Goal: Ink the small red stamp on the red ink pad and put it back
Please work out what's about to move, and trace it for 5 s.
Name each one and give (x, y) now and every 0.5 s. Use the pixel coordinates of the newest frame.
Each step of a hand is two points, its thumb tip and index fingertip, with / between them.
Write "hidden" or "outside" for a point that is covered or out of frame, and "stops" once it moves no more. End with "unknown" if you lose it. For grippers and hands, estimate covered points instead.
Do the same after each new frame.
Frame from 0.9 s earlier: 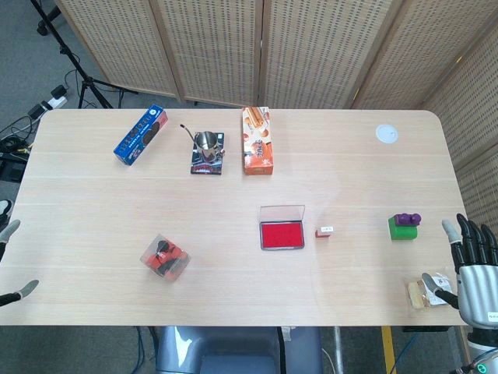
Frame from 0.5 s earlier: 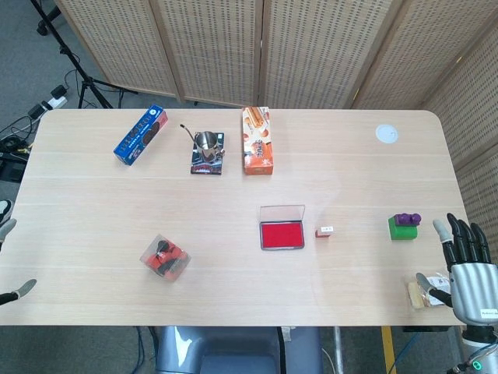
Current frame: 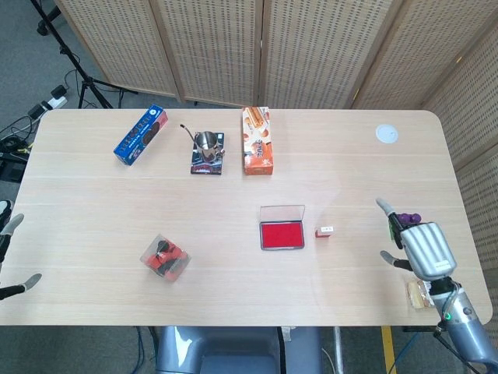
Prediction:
small red and white stamp: (324, 231) (324, 231) (324, 231) (324, 231) (324, 231) (324, 231) (324, 231) (324, 231) (322, 231) (306, 232) (287, 231)
left robot hand: (40, 275)/(23, 215) (44, 269)/(26, 210) stops
right robot hand: (381, 252)/(377, 199) (353, 238)/(341, 193) (344, 241)/(334, 209) (337, 239)/(329, 217) (333, 237)/(327, 219) (331, 236)/(326, 221) (330, 235)/(325, 222) (329, 233)/(325, 223) (327, 232)/(324, 225) (311, 233)/(308, 226) (292, 232)/(287, 225)

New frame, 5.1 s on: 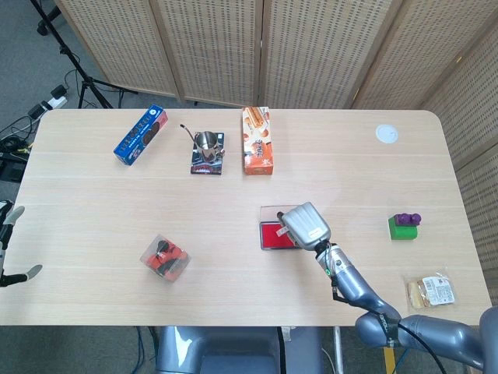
small red and white stamp: (283, 231) (281, 233) (283, 234) (283, 234) (284, 234) (285, 233) (294, 227) (323, 221) (333, 225) (335, 227) (336, 228)
right robot hand: (288, 232)/(283, 225) (285, 235)/(280, 228) (287, 235)/(283, 228) (287, 235)/(283, 228) (288, 236)/(284, 229) (290, 234)/(285, 227) (299, 229)/(295, 222) (329, 222)/(326, 215) (340, 226)/(338, 219) (341, 228)/(339, 221) (342, 230)/(340, 224)

